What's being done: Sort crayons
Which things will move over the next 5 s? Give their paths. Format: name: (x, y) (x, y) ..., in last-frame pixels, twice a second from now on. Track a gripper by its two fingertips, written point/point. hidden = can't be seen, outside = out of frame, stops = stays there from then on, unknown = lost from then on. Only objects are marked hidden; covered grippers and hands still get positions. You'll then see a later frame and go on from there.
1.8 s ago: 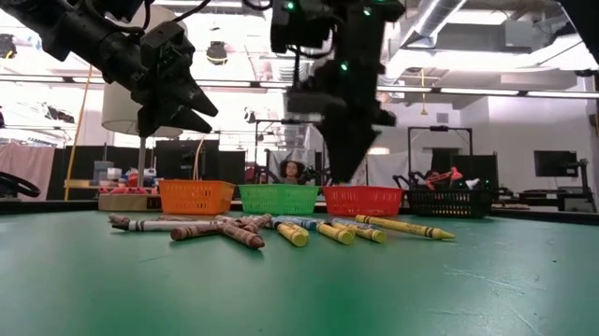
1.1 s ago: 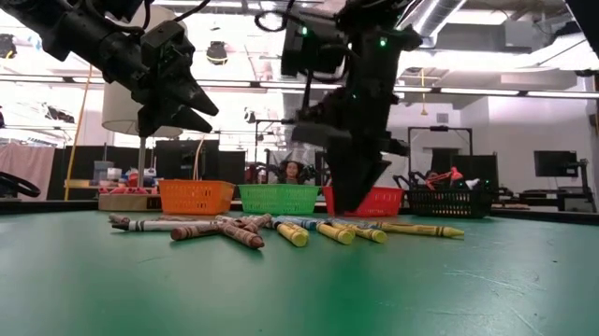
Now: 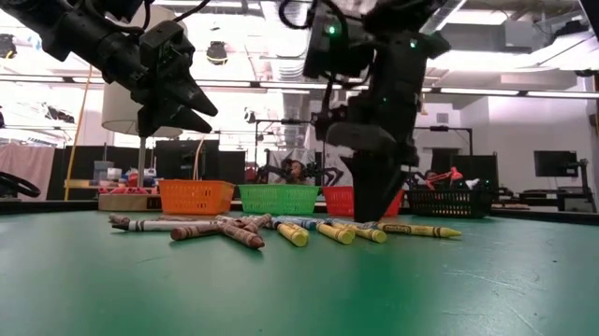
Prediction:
gray-blue crayon: (367, 220) (369, 220) (371, 220) (324, 177) (288, 137) (283, 141) (284, 159) (280, 177) (282, 194) (282, 204) hidden
robot's right gripper: (363, 229)/(373, 226) (373, 241)/(378, 240) (371, 234)/(371, 234) (324, 175)/(324, 175) (278, 134)/(278, 134) (291, 136)/(291, 136) (283, 159)/(283, 159) (270, 181)/(270, 181) (277, 190)/(277, 190) (276, 190)/(279, 191) (292, 131)/(294, 132)

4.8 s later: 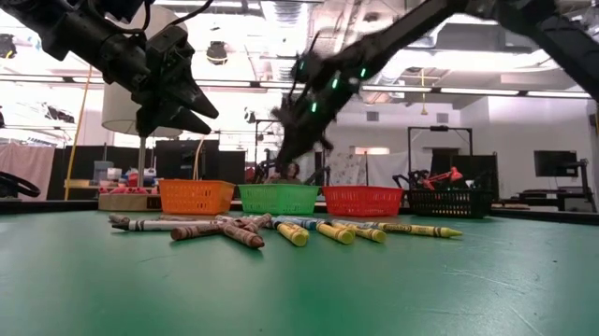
yellow crayon: (416, 230) (416, 230) (416, 230) (416, 230) (405, 230) (390, 231) stops
yellow crayon: (362, 231) (362, 231) (362, 231) (362, 231) (363, 231) (365, 231) (365, 231) (365, 232) (364, 232) (363, 232) (343, 231)
yellow crayon: (334, 232) (334, 232) (334, 232) (334, 232) (334, 232) (334, 232) (334, 232) (334, 232) (334, 232) (334, 232) (313, 233)
robot's right gripper: (277, 159)/(279, 160) (363, 98)/(365, 99) (420, 157)/(422, 159) (394, 169)/(399, 177) (408, 228)/(412, 229) (404, 192)/(400, 195) (407, 188)/(382, 181) (402, 191)/(376, 184) (409, 220)/(380, 212) (423, 247)/(400, 242) (411, 243)/(410, 243)

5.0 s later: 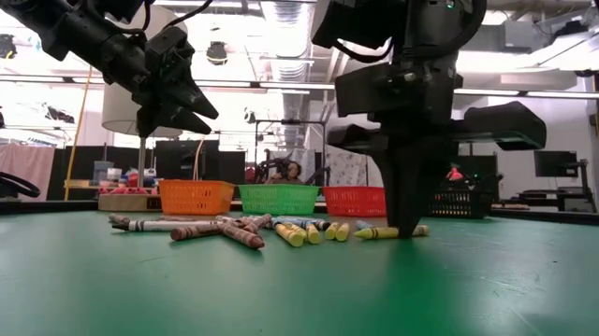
yellow crayon: (392, 232) (430, 184) (424, 147) (439, 171) (443, 194) hidden hidden hidden hidden hidden hidden
robot's left gripper: (207, 146)/(214, 133) (207, 146)/(214, 133) (207, 146)/(214, 133) (207, 146)/(213, 134) (202, 152)/(209, 140) (202, 152)/(209, 140) (204, 150)/(210, 138) (205, 148)/(212, 135) (205, 148)/(211, 136) (205, 148)/(212, 136) (181, 170)/(183, 159)
robot's right gripper: (411, 243)/(410, 243) (432, 179)/(432, 179) (426, 147)/(426, 147) (438, 168)/(438, 168) (441, 196)/(441, 196) (442, 199)/(447, 197) (407, 145)/(412, 145) (342, 108)/(343, 110) (356, 169)/(347, 168) (366, 181)/(351, 176) (338, 158)/(330, 156)

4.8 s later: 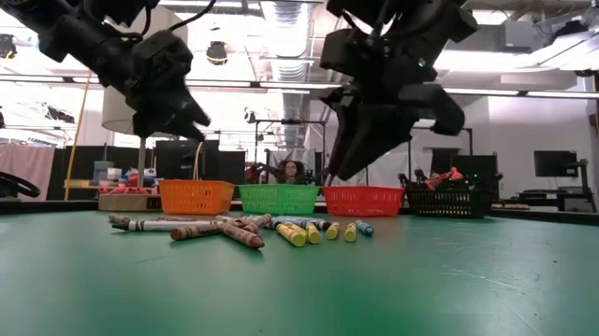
gray crayon: (298, 219) (298, 219) (298, 219) (298, 219) (298, 219) (298, 219) (298, 219) (298, 219) (306, 219) (305, 218) (254, 168)
robot's left gripper: (198, 156)/(203, 144) (162, 173)/(157, 165) (133, 169)/(131, 158) (127, 171)/(127, 159) (126, 172)/(126, 161) (128, 171)/(127, 161) (131, 171)/(131, 161) (131, 171)/(131, 161) (132, 170)/(133, 161) (133, 170)/(133, 161) (138, 168)/(140, 160)
robot's right gripper: (341, 174)/(332, 170) (331, 136)/(323, 136) (264, 97)/(269, 101) (281, 177)/(288, 178) (282, 194)/(289, 194) (286, 217)/(293, 216) (277, 205)/(284, 204) (282, 218)/(289, 217) (298, 224)/(304, 223) (301, 222)/(301, 222) (218, 137)/(218, 137)

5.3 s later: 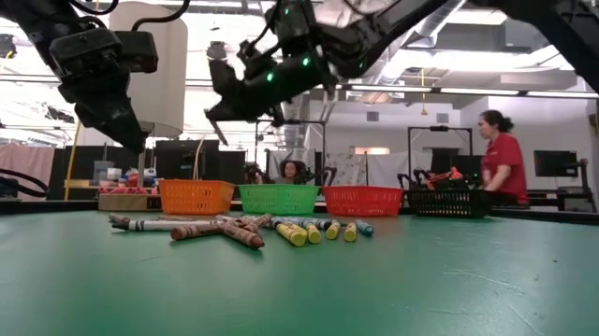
gray crayon: (216, 128) (214, 149) (211, 163) (214, 169) hidden hidden hidden hidden hidden hidden hidden
robot's left gripper: (139, 168)/(140, 160) (141, 166)/(142, 159) (141, 166)/(143, 159) (142, 165)/(144, 159) (143, 165)/(145, 159) (141, 166)/(142, 159) (138, 168)/(140, 161) (127, 141)/(136, 136) (118, 99)/(126, 86) (114, 110)/(122, 97) (114, 110)/(122, 97)
robot's right gripper: (209, 118)/(209, 118) (209, 133)/(209, 133) (205, 149)/(205, 149) (205, 155)/(206, 155) (204, 154)/(208, 156) (205, 142)/(209, 145) (178, 175)/(183, 175) (174, 183)/(180, 183) (165, 185)/(172, 185) (171, 196)/(180, 196) (168, 195)/(190, 195)

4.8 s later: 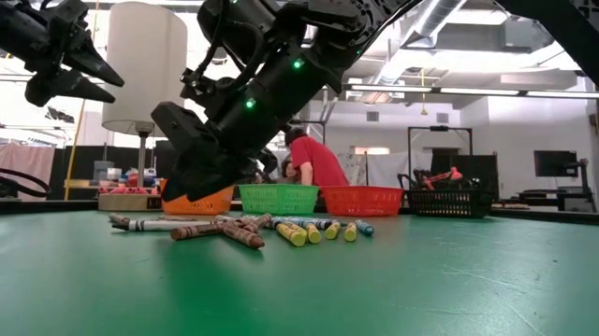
brown crayon: (183, 219) (183, 219) (187, 219) (194, 219) (194, 191) (192, 154) (200, 163) (200, 183) hidden hidden hidden
robot's right gripper: (166, 195)/(188, 196) (165, 206)/(187, 205) (171, 224)/(189, 222) (185, 227)/(186, 227) (178, 195)/(178, 195) (181, 138)/(181, 138) (197, 153)/(198, 153) (195, 167)/(201, 167) (149, 147)/(158, 149) (127, 162)/(138, 162) (109, 184)/(134, 184)

